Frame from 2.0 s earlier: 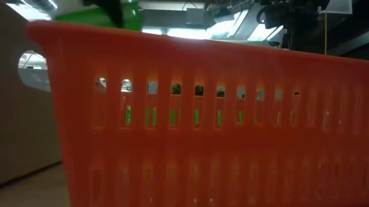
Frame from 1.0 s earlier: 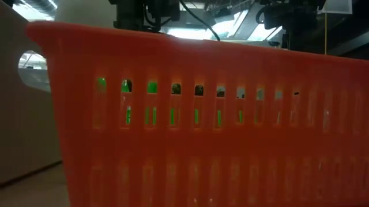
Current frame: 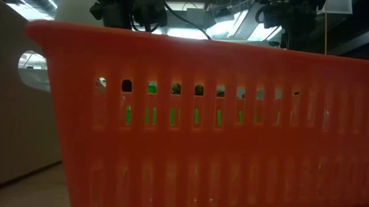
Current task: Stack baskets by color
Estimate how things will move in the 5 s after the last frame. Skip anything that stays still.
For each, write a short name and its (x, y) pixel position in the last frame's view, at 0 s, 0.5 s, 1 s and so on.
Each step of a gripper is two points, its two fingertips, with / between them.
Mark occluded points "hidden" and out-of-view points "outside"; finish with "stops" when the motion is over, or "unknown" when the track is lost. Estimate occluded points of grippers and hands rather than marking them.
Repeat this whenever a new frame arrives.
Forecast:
green plastic basket: (123, 108) (121, 116) (120, 119) stops
green plastic basket: (201, 128) (201, 128) (201, 128) (201, 128) (200, 128) (197, 128) (197, 127) (197, 126) (197, 126) (199, 123) (201, 103)
orange plastic basket: (210, 124) (210, 124) (210, 124) (210, 124) (210, 124) (210, 124) (210, 124) (210, 124) (210, 124) (212, 120) (215, 115)
left gripper: (131, 108)/(127, 106) (138, 103)/(128, 102) (136, 85)/(122, 83) (145, 85)/(130, 83) (187, 106)/(169, 104) (187, 114)/(165, 111) (179, 110)/(164, 108) (164, 115)/(154, 113) (162, 117)/(157, 115) (161, 115)/(157, 112) (171, 85)/(167, 83)

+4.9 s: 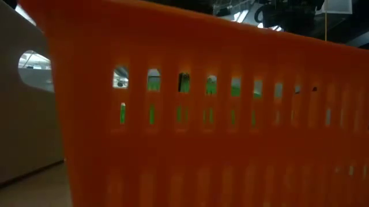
green plastic basket: (201, 103) hidden (110, 55) (115, 80) (119, 95) (120, 106) (120, 115) stops
left gripper: (180, 95)/(176, 93) (135, 43)/(132, 41) (118, 52)/(115, 49) (123, 73)/(119, 71) (126, 82)/(122, 79) (127, 93)/(123, 91) (130, 96)/(121, 92) (121, 78)/(110, 73) (109, 58)/(97, 54) (91, 55)/(79, 52) (72, 51)/(61, 50)
right gripper: (287, 66)/(303, 63) (287, 66)/(303, 63) (287, 66)/(303, 63) (286, 65)/(302, 62) (285, 64)/(301, 62) (285, 64)/(301, 62) (285, 64)/(301, 62) (285, 64)/(301, 62) (284, 64)/(301, 61) (282, 63)/(298, 59) (280, 61)/(296, 58)

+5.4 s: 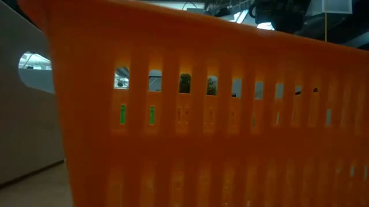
orange plastic basket: (215, 115) (215, 115) (215, 115) (215, 115) (249, 121) (284, 127) (311, 132) stops
white plastic bin: (32, 95) (32, 95) (32, 95) (32, 95) (68, 103) (104, 112) (133, 118) stops
left gripper: (58, 49)/(46, 49) (58, 78)/(40, 69) (61, 75)/(46, 66) (72, 69)/(61, 63) (106, 68)/(100, 61) (141, 67)/(140, 59) (138, 49)/(142, 40) (74, 30)/(80, 7) (72, 61)/(86, 51) (74, 74)/(89, 61) (77, 85)/(91, 70)
right gripper: (278, 60)/(295, 56) (271, 57)/(288, 52) (264, 53)/(282, 47) (264, 53)/(282, 47) (264, 53)/(282, 47) (264, 53)/(282, 47) (264, 53)/(282, 47) (264, 53)/(282, 47) (262, 53)/(281, 47) (257, 49)/(278, 46) (251, 46)/(272, 46)

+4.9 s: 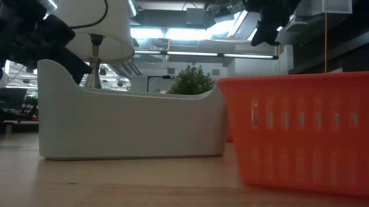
orange plastic basket: (311, 132) (311, 132) (311, 132) (311, 132) (311, 132) (311, 132) (311, 132) (311, 132) (311, 132) (312, 129) (316, 114)
right gripper: (253, 45)/(276, 45) (242, 48)/(259, 50) (232, 51)/(242, 55) (242, 68)/(255, 73) (253, 85)/(268, 90) (260, 95)/(276, 101) (263, 95)/(276, 102) (269, 98)/(281, 105) (281, 106)/(294, 111) (297, 114)/(305, 118) (306, 109)/(311, 112)

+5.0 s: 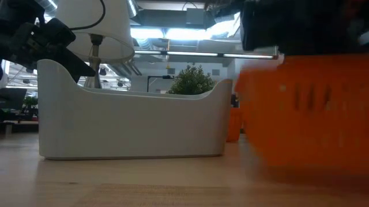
orange plastic basket: (316, 114) (253, 79) (204, 57) (211, 77) (214, 84) (216, 87) (220, 94) (217, 97) (214, 103) (212, 105) (212, 105)
stack of orange baskets: (206, 124) (206, 124) (206, 124) (206, 124) (206, 124) (208, 124) (212, 124) (213, 124) stops
right gripper: (306, 109)/(311, 112) (250, 78)/(254, 80) (205, 58)/(209, 59) (206, 76)/(210, 77) (209, 82)/(212, 84) (210, 84)/(214, 85) (211, 88)/(214, 89) (208, 87)/(218, 87) (202, 85)/(215, 78) (202, 84)/(217, 77) (206, 83)/(226, 84)

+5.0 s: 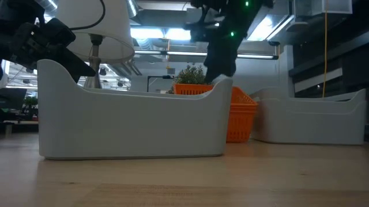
orange plastic basket: (212, 105) (213, 110) (213, 115) (214, 118) stops
white plastic bin: (133, 118) (132, 118) (132, 118) (131, 118) (131, 118) (131, 118) (135, 118) (142, 75) hidden hidden (318, 58)
right gripper: (206, 83)/(226, 84) (202, 89)/(219, 91) (198, 95)/(212, 97) (189, 88)/(203, 91) (157, 36)/(191, 45) (136, 50)/(162, 51) (141, 109)/(141, 89) (163, 90)/(167, 75) outside outside (325, 68)/(323, 59)

